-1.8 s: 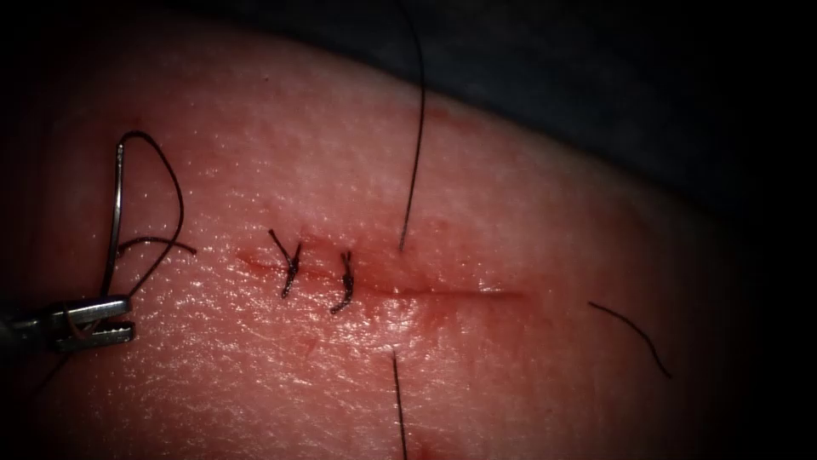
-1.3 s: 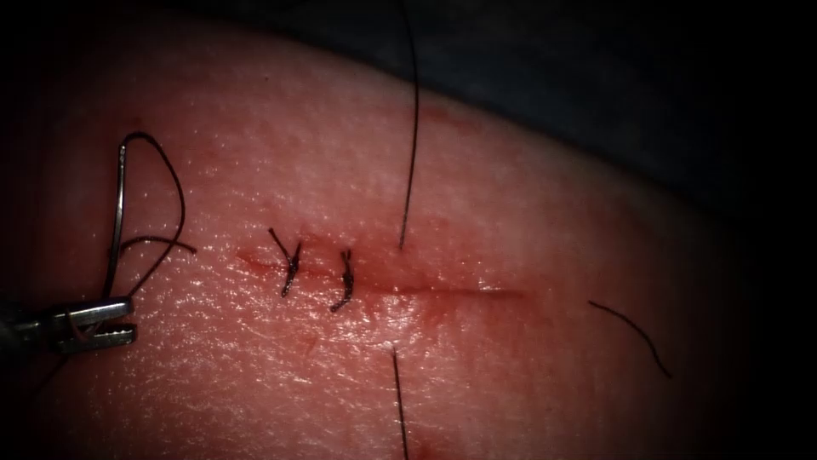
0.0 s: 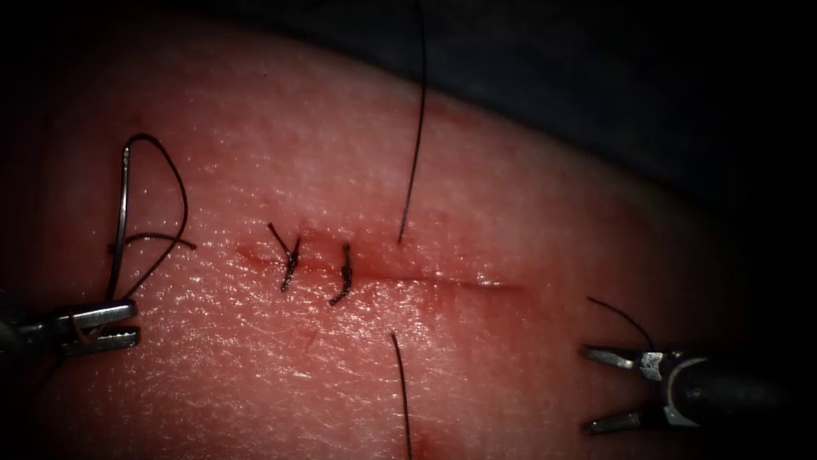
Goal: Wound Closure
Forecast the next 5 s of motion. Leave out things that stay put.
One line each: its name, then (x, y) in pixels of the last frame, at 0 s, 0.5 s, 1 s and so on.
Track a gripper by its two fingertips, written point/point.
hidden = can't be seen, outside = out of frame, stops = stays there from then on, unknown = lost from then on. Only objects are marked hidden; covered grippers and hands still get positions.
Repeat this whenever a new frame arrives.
right gripper: (583, 350)/(583, 428) (508, 295)/(509, 369) (454, 285)/(457, 358) (402, 288)/(407, 359) (379, 293)/(384, 361) (371, 307)/(375, 363) (371, 337)/(371, 346) (380, 374)/(380, 384) (394, 443)/(394, 454) outside outside

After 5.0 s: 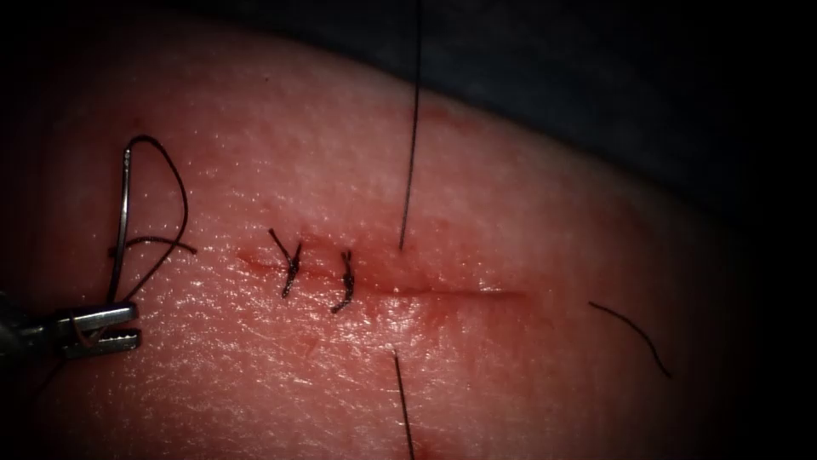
right gripper: outside outside outside (605, 358)/(608, 434) (549, 335)/(552, 409) (458, 302)/(462, 373) (398, 309)/(401, 363) (369, 323)/(369, 344) (370, 328)/(370, 339) outside outside

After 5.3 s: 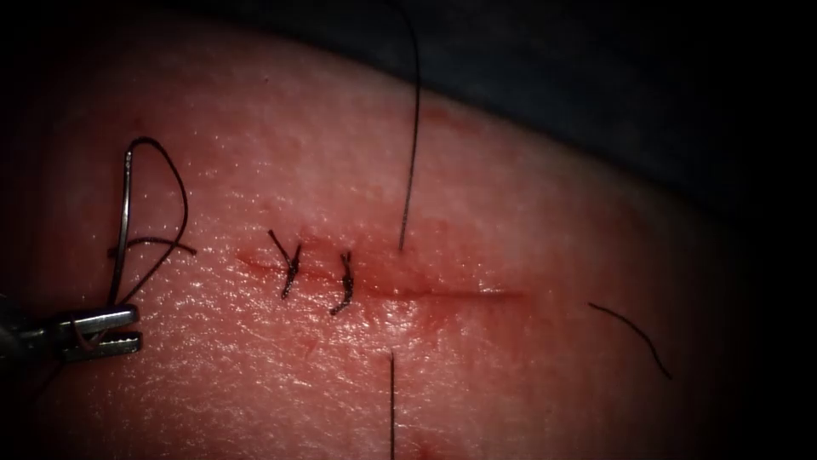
long black suture thread: (405, 226) (403, 239) (403, 236) (403, 233) (402, 231) (402, 231) (402, 231) (402, 238) (400, 259) (399, 279) (398, 295)
right gripper: outside outside outside outside (601, 350)/(601, 424) (492, 321)/(494, 393) (404, 313)/(405, 360) (370, 327)/(370, 339) outside outside outside

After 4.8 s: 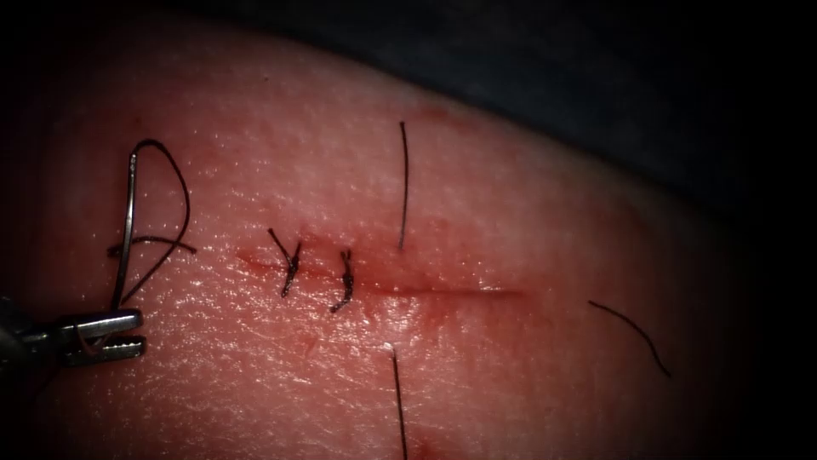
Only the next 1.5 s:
long black suture thread: (398, 291) (398, 299) (397, 308) (397, 316)

